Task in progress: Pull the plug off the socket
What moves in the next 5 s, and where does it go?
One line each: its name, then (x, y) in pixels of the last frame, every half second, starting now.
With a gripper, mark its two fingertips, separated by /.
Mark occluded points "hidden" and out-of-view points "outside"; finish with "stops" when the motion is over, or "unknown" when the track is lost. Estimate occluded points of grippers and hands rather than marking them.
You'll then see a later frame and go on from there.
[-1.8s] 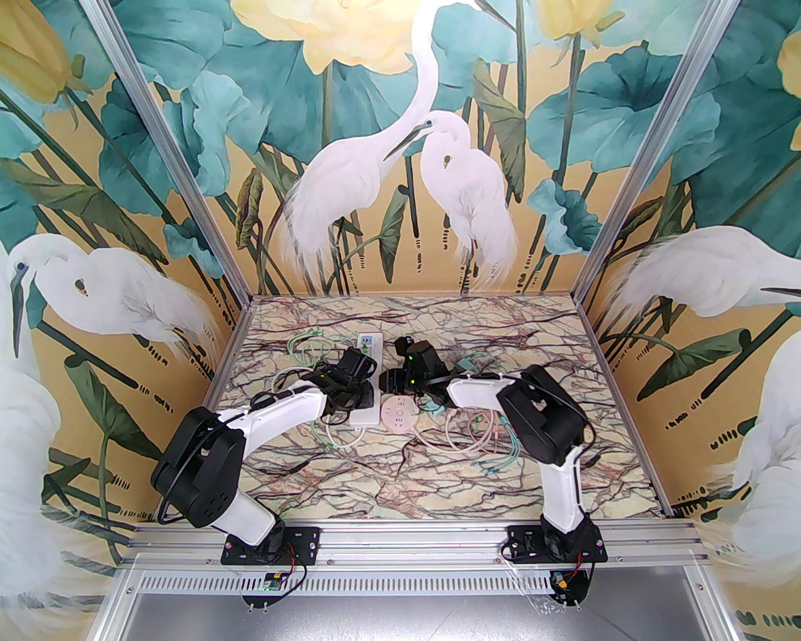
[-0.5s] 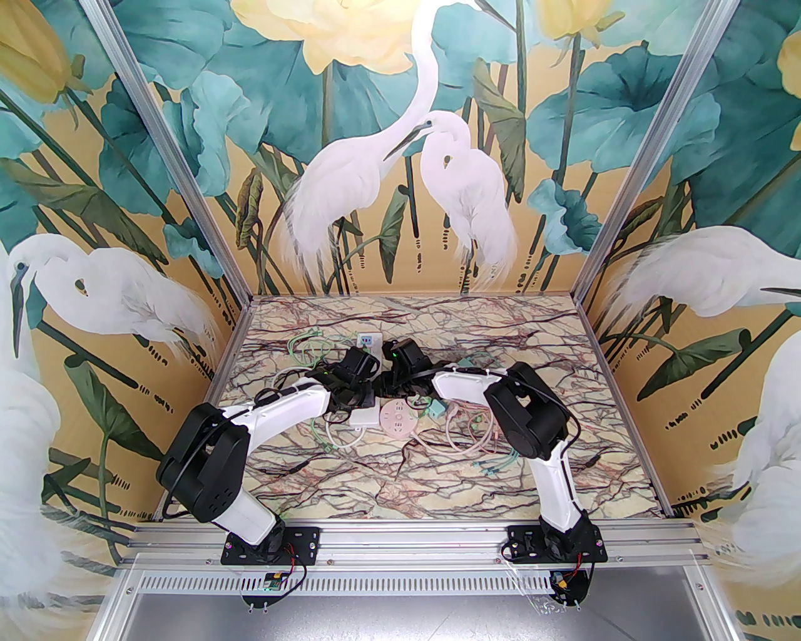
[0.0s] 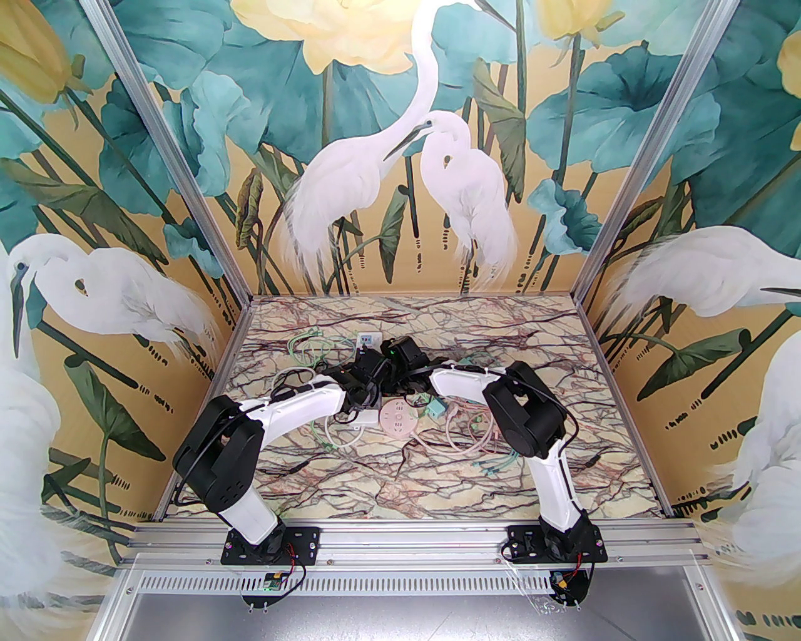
green charger plug: hidden hidden hidden hidden hidden hidden (318, 383) hidden hidden hidden (285, 429)
left gripper: (367, 389)/(376, 399) (358, 389)/(368, 399) (359, 391)/(369, 401) (359, 391)/(369, 401) (357, 383)/(367, 393) (328, 382)/(339, 392) (305, 389)/(316, 400) (292, 409)/(303, 421) (292, 393)/(320, 404) (325, 379)/(354, 392) (351, 377)/(369, 389)

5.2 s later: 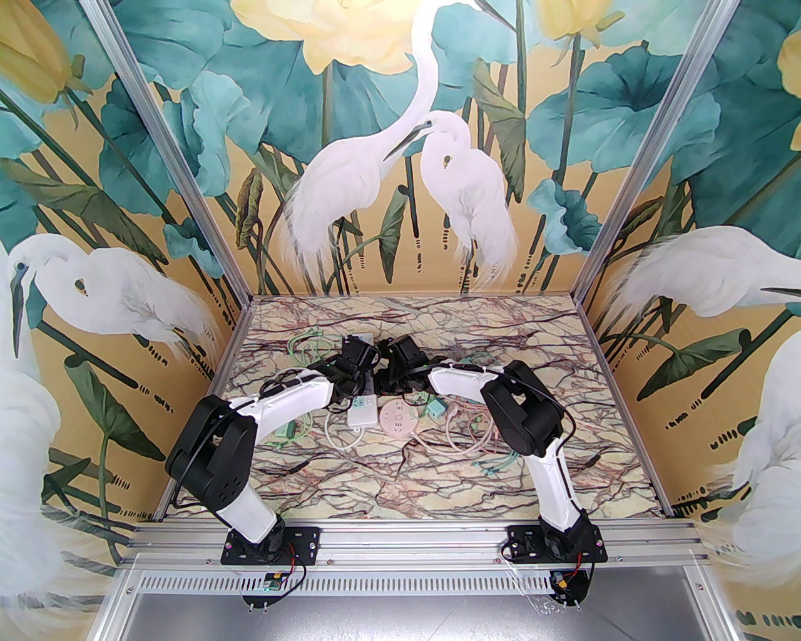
teal charger plug: hidden hidden hidden hidden hidden hidden hidden hidden (285, 374) (277, 369) (267, 367)
left gripper: (354, 379)/(368, 389) (354, 379)/(366, 388) (355, 379)/(366, 388) (355, 379)/(367, 388) (353, 376)/(364, 385) (341, 370)/(352, 380) (312, 370)/(322, 381) (286, 377)/(291, 391) (282, 362)/(279, 380) (275, 357)/(271, 376) (274, 349)/(262, 377)

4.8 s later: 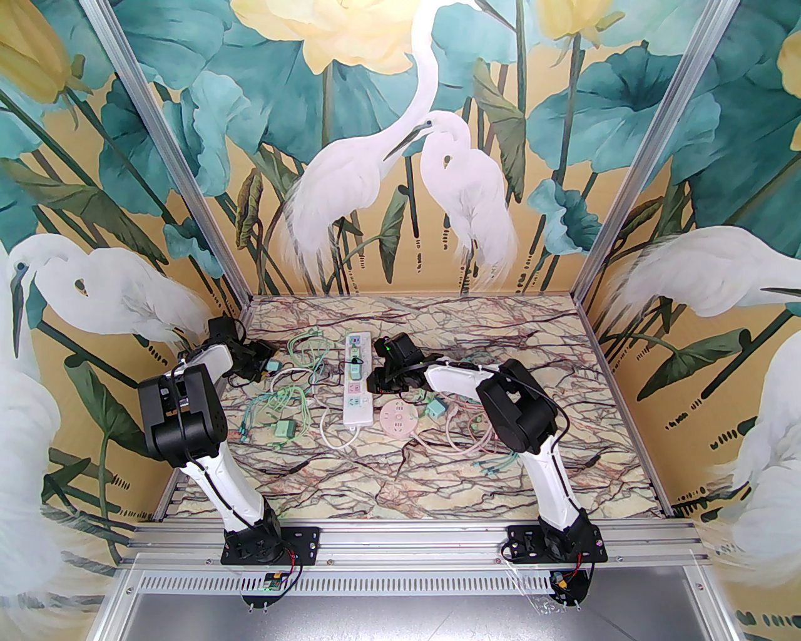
teal charger plug: (355, 371) (355, 371) (355, 371) (355, 371) hidden hidden hidden hidden hidden hidden (255, 411)
left gripper: (272, 354)/(267, 373) (282, 342)/(262, 382) (314, 347)/(305, 380) (342, 363)/(362, 379) (346, 365)/(362, 377) (349, 367)/(362, 376) (341, 361)/(353, 370) (332, 354)/(344, 364) (285, 372)/(295, 383) (255, 397)/(257, 411) (256, 397)/(249, 421)

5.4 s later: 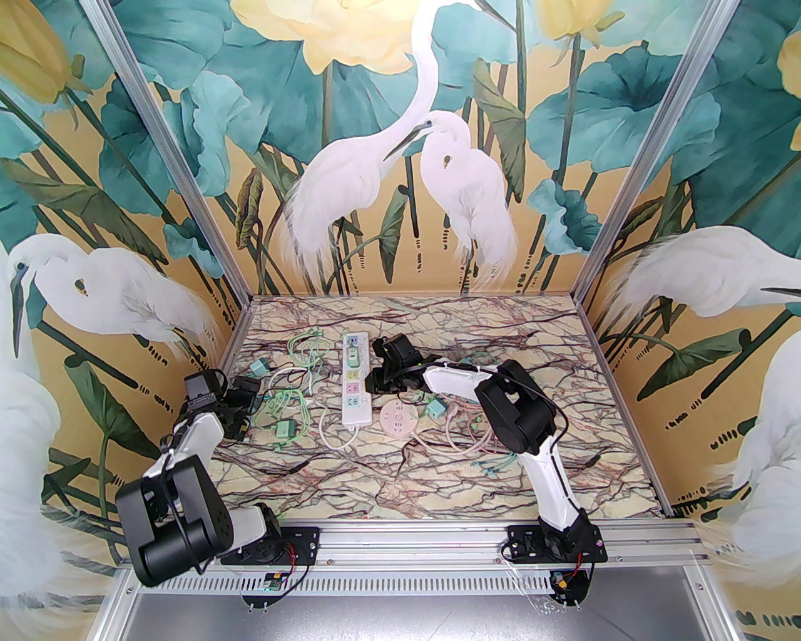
left gripper: (257, 384)/(243, 429) (285, 376)/(283, 411) (313, 367)/(324, 392) (342, 358)/(364, 373) (344, 356)/(363, 368) (347, 354)/(361, 363) (349, 354)/(360, 363) (349, 354)/(360, 363) (344, 352)/(355, 361) (337, 347)/(348, 357) (322, 355)/(332, 366)
right gripper: (365, 379)/(368, 389) (366, 369)/(368, 379) (366, 359)/(367, 368) (367, 349)/(367, 358) (367, 349)/(367, 358) (367, 349)/(367, 358) (367, 349)/(367, 358) (366, 349)/(366, 358) (365, 350)/(365, 358) (365, 350)/(365, 359) (372, 350)/(372, 359)

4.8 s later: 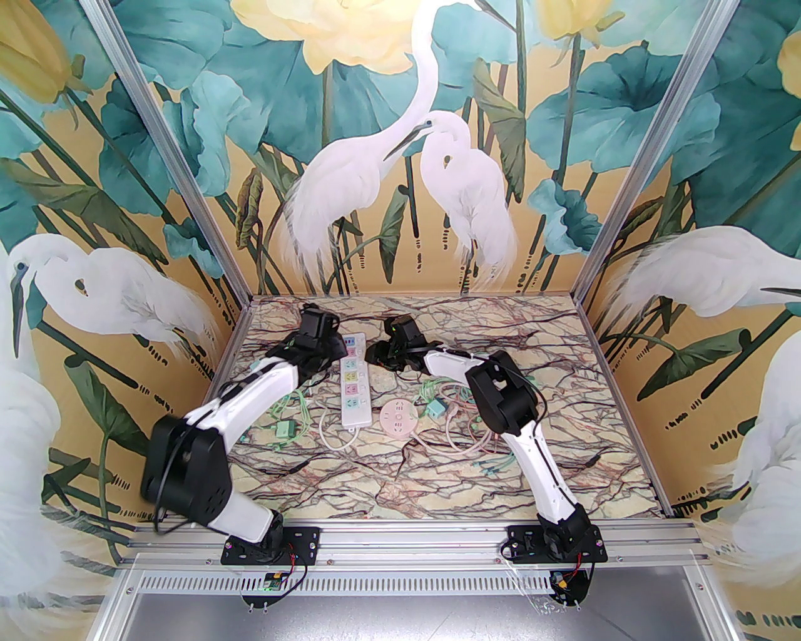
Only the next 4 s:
left gripper: (333, 344)/(344, 354) (306, 371)/(315, 382) (279, 398)/(285, 411) (254, 423)/(258, 437) (227, 400)/(260, 401) (285, 364)/(324, 372) (253, 386)/(305, 377) (238, 381)/(290, 364) (242, 381)/(298, 369)
right gripper: (365, 351)/(365, 359) (382, 350)/(382, 359) (399, 350)/(398, 359) (414, 349)/(413, 359) (420, 353)/(418, 364) (474, 358)/(466, 373) (566, 377)/(512, 374) (571, 377)/(519, 368) (569, 373)/(517, 368)

